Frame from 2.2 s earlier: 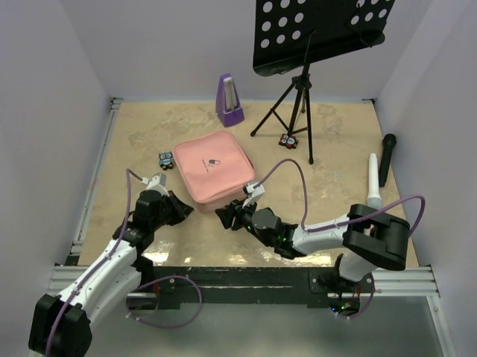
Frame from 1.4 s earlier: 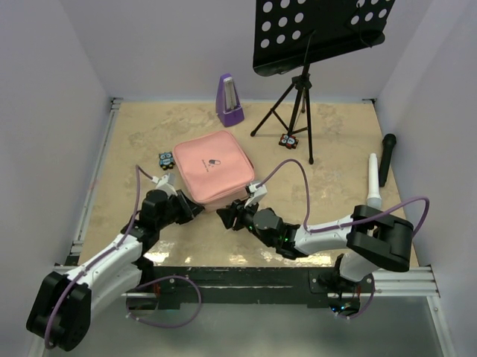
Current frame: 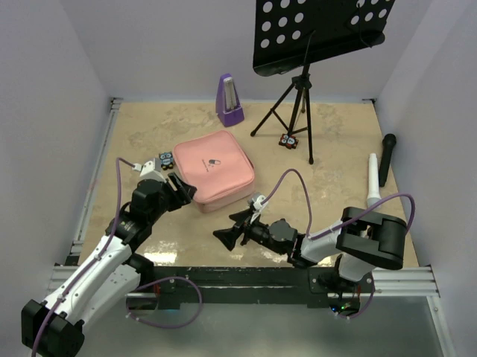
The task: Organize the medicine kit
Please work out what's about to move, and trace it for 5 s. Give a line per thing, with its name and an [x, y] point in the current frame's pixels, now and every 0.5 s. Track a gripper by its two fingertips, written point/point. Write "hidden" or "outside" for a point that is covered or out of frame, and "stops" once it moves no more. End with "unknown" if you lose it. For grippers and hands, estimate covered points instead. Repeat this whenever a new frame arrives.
robot's left gripper: [181, 193]/[195, 188] [183, 188]/[201, 182] [187, 188]/[202, 182] [189, 189]/[201, 185] [185, 173]/[196, 170] [209, 182]/[213, 182] [211, 188]/[213, 187] stops
robot's right gripper: [213, 232]/[228, 217] [202, 221]/[217, 210] [203, 218]/[214, 210] [199, 214]/[213, 208] [204, 216]/[218, 210] [201, 217]/[216, 210] [199, 214]/[214, 209] [198, 212]/[212, 207] [200, 207]/[211, 205] [201, 205]/[209, 204] [203, 205]/[208, 204]

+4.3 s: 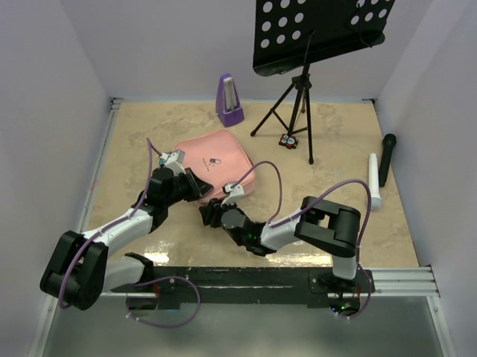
robot's left gripper: [210, 186]/[211, 186] [210, 186]/[211, 186] [212, 186]/[213, 185] [212, 186]/[213, 185] [214, 187]/[215, 186] [210, 187]/[217, 185] [197, 192]/[210, 187] [195, 204]/[208, 197] [203, 199]/[208, 196] [206, 194]/[206, 194] [204, 193]/[204, 193]
robot's right gripper: [200, 206]/[210, 204] [203, 205]/[208, 204] [202, 205]/[208, 204] [202, 206]/[203, 206] [206, 208]/[206, 208] [211, 208]/[211, 208] [213, 208]/[213, 208] [215, 208]/[215, 208] [215, 208]/[215, 208] [217, 208]/[217, 208] [220, 207]/[220, 207]

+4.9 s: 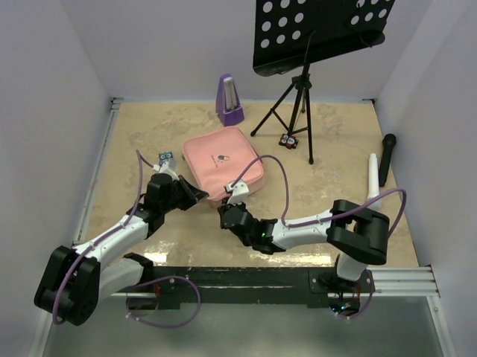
robot's right gripper: [220, 207]/[220, 207] [227, 211]/[227, 211] [210, 211]/[226, 205] [200, 207]/[214, 203] [209, 204]/[214, 203] [211, 204]/[211, 204] [222, 206]/[222, 206] [228, 205]/[233, 205] [203, 206]/[219, 201] [201, 204]/[213, 201] [205, 202]/[213, 201]

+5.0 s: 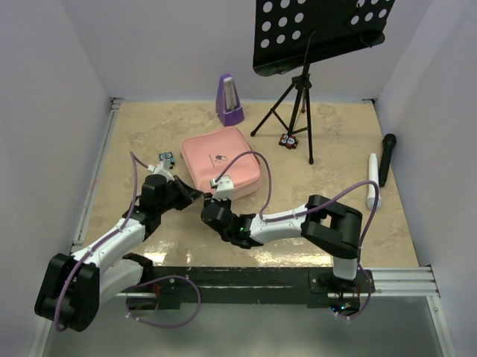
pink medicine kit case: [221, 164] [220, 164] [220, 164] [220, 164] [220, 165] [219, 166] [216, 167] [214, 169] [218, 172] [219, 174] [212, 176]
robot's left gripper: [201, 193]/[201, 193] [201, 193]/[201, 193] [201, 193]/[201, 193] [201, 193]/[201, 193] [202, 194]/[202, 194] [202, 195]/[202, 195] [196, 195]/[196, 195] [191, 196]/[191, 196] [177, 186]/[192, 179] [195, 203]/[211, 197] [194, 213]/[210, 206]
robot's right gripper: [205, 202]/[213, 201] [209, 201]/[212, 200] [210, 201]/[210, 201] [210, 201]/[210, 201] [214, 203]/[214, 203] [224, 200]/[224, 200] [240, 193]/[240, 193] [249, 188]/[249, 188] [261, 189]/[261, 189] [243, 203]/[243, 203] [220, 214]/[220, 214]

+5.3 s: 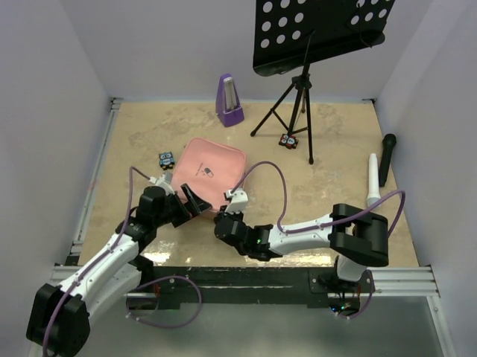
pink medicine kit case: [208, 178] [216, 178] [224, 179] [224, 179] [222, 179] [222, 178] [223, 177] [224, 177] stops
robot's left gripper: [194, 214]/[210, 206] [203, 207]/[206, 206] [207, 207]/[207, 207] [206, 207]/[206, 207] [201, 203]/[201, 203] [196, 203]/[203, 200] [198, 201]/[207, 198] [196, 198]/[208, 193] [166, 171]/[183, 163] [176, 167]/[192, 159] [181, 166]/[194, 161]
robot's right gripper: [215, 219]/[215, 219] [216, 219]/[216, 219] [217, 222]/[217, 222] [222, 222]/[222, 222] [245, 226]/[245, 226] [223, 222]/[237, 218] [206, 223]/[224, 217] [218, 216]/[237, 214] [247, 195]/[262, 199] [243, 183]/[260, 186] [237, 178]/[255, 178]

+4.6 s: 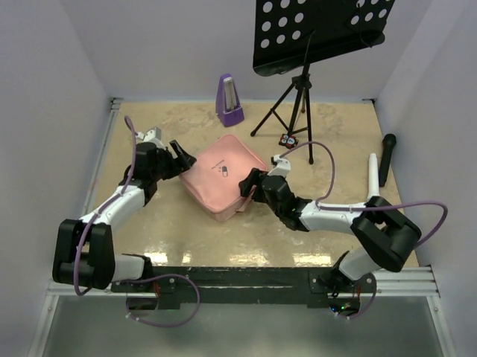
pink medicine kit case: [224, 177] [227, 173] [229, 169] [230, 179] [231, 189] [231, 189] [231, 186] [227, 184] stops
robot's left gripper: [179, 166]/[195, 159] [181, 167]/[194, 162] [188, 169]/[199, 166] [192, 182]/[206, 177] [187, 187]/[202, 179] [188, 189]/[203, 182] [189, 192]/[203, 186] [184, 195]/[200, 188] [174, 190]/[192, 182] [173, 192]/[191, 181] [178, 198]/[193, 187]
robot's right gripper: [240, 183]/[257, 186] [236, 176]/[255, 175] [238, 172]/[257, 171] [243, 181]/[265, 178] [238, 200]/[262, 197] [247, 191]/[268, 193] [241, 185]/[263, 185] [237, 178]/[259, 177] [247, 190]/[269, 187] [232, 219]/[255, 214] [227, 226]/[249, 222]

